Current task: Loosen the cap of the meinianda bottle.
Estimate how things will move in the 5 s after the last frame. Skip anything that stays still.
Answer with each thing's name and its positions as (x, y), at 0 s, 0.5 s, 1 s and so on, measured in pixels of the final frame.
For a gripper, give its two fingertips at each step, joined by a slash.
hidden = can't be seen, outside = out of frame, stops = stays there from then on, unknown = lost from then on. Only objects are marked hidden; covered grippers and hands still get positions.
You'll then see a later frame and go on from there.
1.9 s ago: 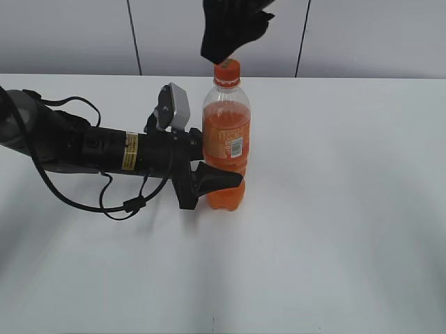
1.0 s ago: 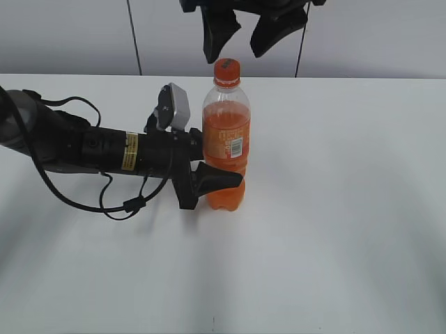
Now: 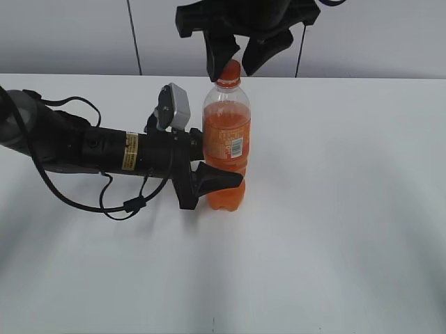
orange bottle cap: (227, 70) (227, 70) (227, 70) hidden hidden hidden hidden hidden (423, 93) (399, 149) (376, 176)
right gripper: (214, 79)/(249, 74) (219, 82)/(241, 71) (224, 84)/(233, 68) (226, 64)/(230, 49) (226, 29)/(229, 19) (249, 14)/(255, 8) (312, 35)/(326, 29) (375, 56)/(398, 50) (404, 96)/(436, 97) (385, 151)/(411, 153) (363, 178)/(387, 179)

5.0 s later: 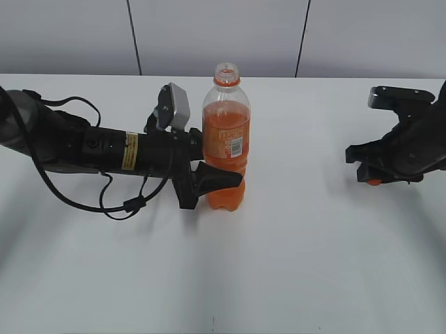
orange bottle cap: (374, 178) (365, 187) (360, 189) stops
left gripper: (241, 180)/(236, 150) (241, 180)/(236, 150) (237, 181)/(232, 149) (222, 184)/(217, 149) (174, 155)/(173, 127) (125, 124)/(128, 103) (72, 94)/(64, 74) (38, 125)/(45, 106) (22, 148)/(33, 134) outside outside
right gripper: (362, 180)/(385, 181) (355, 188)/(377, 188) (348, 181)/(389, 182) (353, 159)/(394, 160) (358, 138)/(392, 140) (364, 117)/(389, 120) (374, 86)/(395, 90) (394, 51)/(411, 49) (421, 46)/(434, 39) outside outside

